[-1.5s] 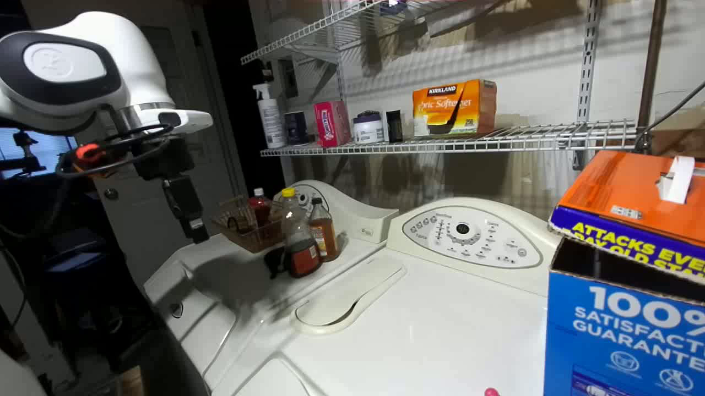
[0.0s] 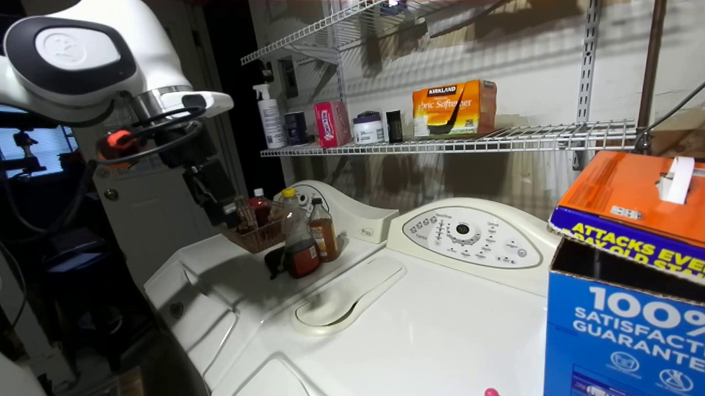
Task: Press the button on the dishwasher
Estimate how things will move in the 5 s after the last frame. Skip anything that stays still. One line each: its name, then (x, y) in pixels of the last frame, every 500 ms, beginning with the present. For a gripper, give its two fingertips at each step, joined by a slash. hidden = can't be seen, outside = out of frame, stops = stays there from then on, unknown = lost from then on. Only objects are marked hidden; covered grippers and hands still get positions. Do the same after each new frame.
gripper: (236, 225)/(221, 223) (334, 212)/(302, 211) (380, 219)/(347, 214) (401, 213)/(371, 202) (427, 224)/(400, 214) (442, 228)/(432, 225) (449, 226)/(448, 226) (449, 226)/(449, 226) (453, 227)/(453, 227) (466, 235)/(466, 235) (475, 240)/(474, 240)

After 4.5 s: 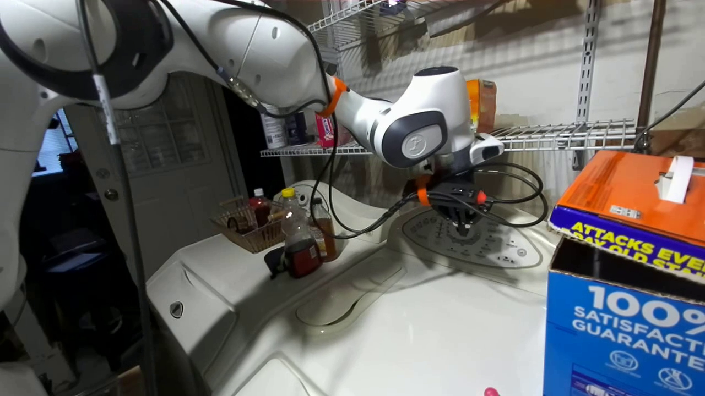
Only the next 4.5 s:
gripper: (465, 234)/(465, 234) (474, 239)/(474, 239) (483, 243)/(483, 242) (489, 243)/(489, 242) (492, 245)/(491, 245) (492, 245)/(492, 245) (491, 245)/(491, 245) (487, 247)/(487, 247) (481, 258)/(467, 253) (472, 240)/(439, 231)

